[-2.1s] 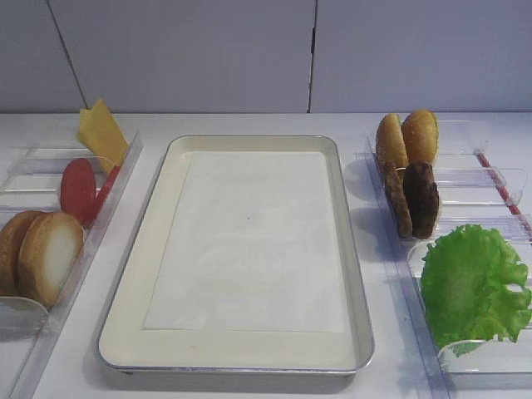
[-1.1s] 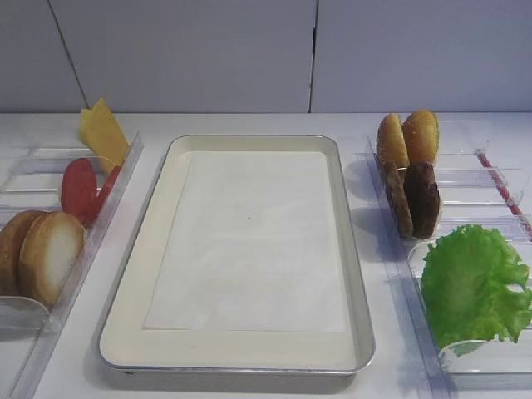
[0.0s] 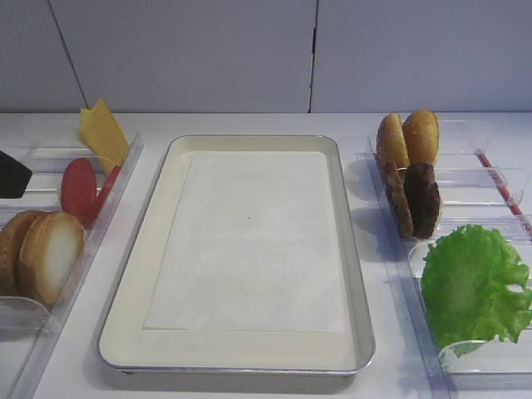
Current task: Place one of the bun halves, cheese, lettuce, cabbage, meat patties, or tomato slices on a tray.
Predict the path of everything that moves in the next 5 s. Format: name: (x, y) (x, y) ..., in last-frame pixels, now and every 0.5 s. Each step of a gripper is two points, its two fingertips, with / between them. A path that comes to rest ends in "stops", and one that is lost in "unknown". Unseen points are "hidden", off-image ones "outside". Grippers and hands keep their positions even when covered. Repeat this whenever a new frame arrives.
robot's left gripper: outside/(25, 180) (34, 199)/(84, 223) (15, 206)/(65, 220) (30, 222)/(78, 233) (30, 228)/(77, 241) (34, 225)/(81, 236) (36, 235)/(81, 246) (41, 248)/(85, 260) (41, 255)/(85, 268) (47, 250)/(80, 259) (50, 250)/(68, 255)

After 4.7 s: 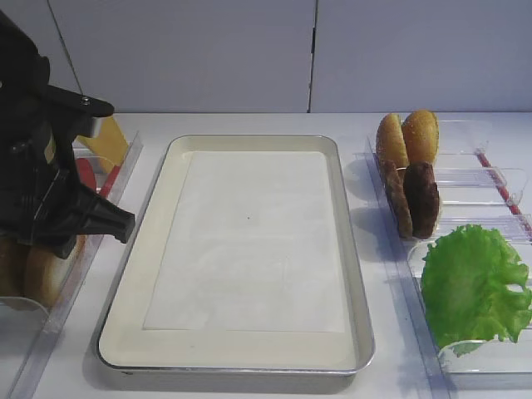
bun half with white cut face: (55, 260) (54, 259) (52, 237) (54, 215) (158, 212) (264, 221) (268, 229) (271, 236) (270, 242) (269, 247) (265, 255)
robot's left gripper: (47, 250)/(73, 256) (46, 249)/(64, 254) (37, 235)/(56, 239) (36, 209)/(57, 210) (153, 192)/(169, 188) (249, 213)/(262, 208) (248, 212)/(258, 204) (246, 226)/(256, 218) (248, 240)/(258, 232) (249, 243)/(259, 235) (246, 250)/(255, 242)

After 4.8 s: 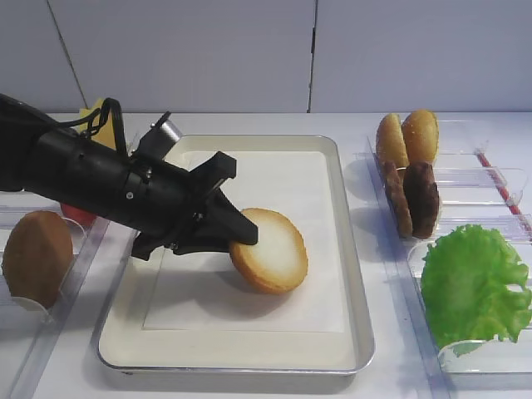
bun half with white cut face: (268, 251) (261, 261) (258, 264) (253, 271) (249, 275) stops
robot's left gripper: (249, 244)/(258, 236) (243, 254)/(252, 246) (237, 259)/(252, 249) (222, 272)/(247, 258) (212, 266)/(239, 255) (189, 255)/(218, 250) (150, 202)/(181, 202) outside/(38, 141) outside outside outside

